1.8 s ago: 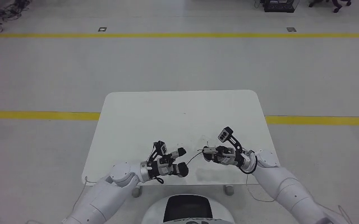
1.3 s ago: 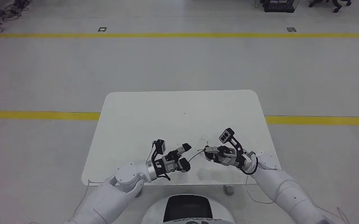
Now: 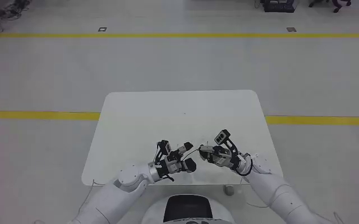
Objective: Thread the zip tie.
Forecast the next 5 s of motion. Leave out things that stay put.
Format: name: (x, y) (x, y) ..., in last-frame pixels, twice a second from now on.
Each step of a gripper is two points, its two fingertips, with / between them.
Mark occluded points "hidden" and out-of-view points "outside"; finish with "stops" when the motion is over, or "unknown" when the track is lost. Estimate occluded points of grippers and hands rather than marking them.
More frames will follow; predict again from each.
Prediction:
black zip tie: (191, 152) (190, 152) (189, 152) (189, 152) (190, 154) (190, 157) (189, 158) stops
robot's left gripper: (195, 165)/(190, 144) (195, 165)/(190, 145) (195, 164)/(190, 144) (195, 164)/(191, 144) (196, 162)/(194, 147) (196, 159)/(195, 149) (194, 157)/(194, 150) (195, 156)/(194, 152) (195, 156)/(195, 153) (196, 156)/(196, 156) (196, 157)/(196, 156)
robot's right gripper: (199, 148)/(199, 148) (198, 148)/(197, 148) (197, 148)/(196, 148) (197, 148)/(196, 148) (198, 150)/(198, 150) (198, 154)/(198, 154) (197, 156)/(197, 156) (197, 156)/(197, 156) (198, 158)/(198, 158) stops

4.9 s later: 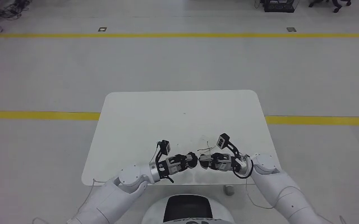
robot's right gripper: (199, 158)/(198, 159) (199, 158)/(198, 158) (199, 157)/(199, 158) (198, 158)/(198, 158) (198, 158)/(198, 158) (198, 159)/(198, 159) (198, 158)/(198, 159) (198, 158)/(197, 158) (198, 158)/(198, 158) (198, 158)/(198, 158) (206, 147)/(199, 164)

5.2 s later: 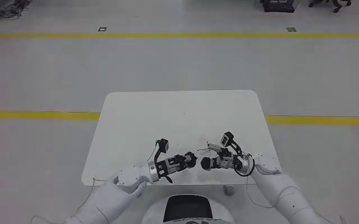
robot's right gripper: (209, 143)/(201, 164) (209, 144)/(201, 164) (209, 143)/(201, 162) (200, 143)/(210, 146) (202, 144)/(214, 139) (201, 149)/(215, 140) (201, 149)/(217, 133) (201, 149)/(215, 133) (199, 149)/(213, 129) (199, 151)/(212, 129) (200, 153)/(212, 131)

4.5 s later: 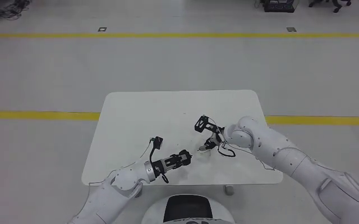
robot's right gripper: (199, 151)/(212, 129) (200, 153)/(212, 131) (203, 151)/(209, 138) (202, 151)/(207, 141) (201, 153)/(207, 142) (200, 153)/(205, 143) (201, 149)/(203, 144) (202, 146)/(202, 146) stops

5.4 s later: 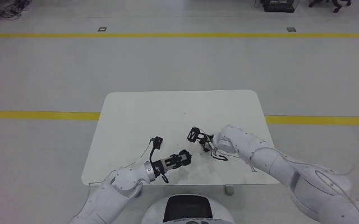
black zip tie: (204, 146) (205, 142) (204, 139) (204, 139) (204, 139) (202, 140) (201, 141) (199, 142) (196, 146) stops
robot's right gripper: (201, 145)/(202, 145) (201, 142)/(201, 142) (201, 139)/(201, 139) (201, 138)/(202, 138) (203, 138)/(204, 137) (200, 139)/(200, 139) (198, 141)/(199, 141) (197, 143)/(197, 143) (194, 146)/(195, 146) stops

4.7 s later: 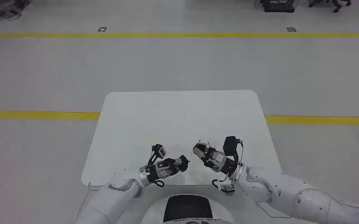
black zip tie: (194, 147) (194, 148) (194, 151) (193, 152) (193, 153) (192, 153) (192, 153) (192, 154) (193, 156) stops
robot's right gripper: (193, 147)/(193, 147) (192, 148)/(192, 148) (193, 151)/(193, 151) (192, 152)/(192, 152) (192, 153)/(192, 153) (191, 153)/(191, 152) (191, 153)/(191, 152) (191, 153)/(191, 153) (190, 154)/(191, 154) stops

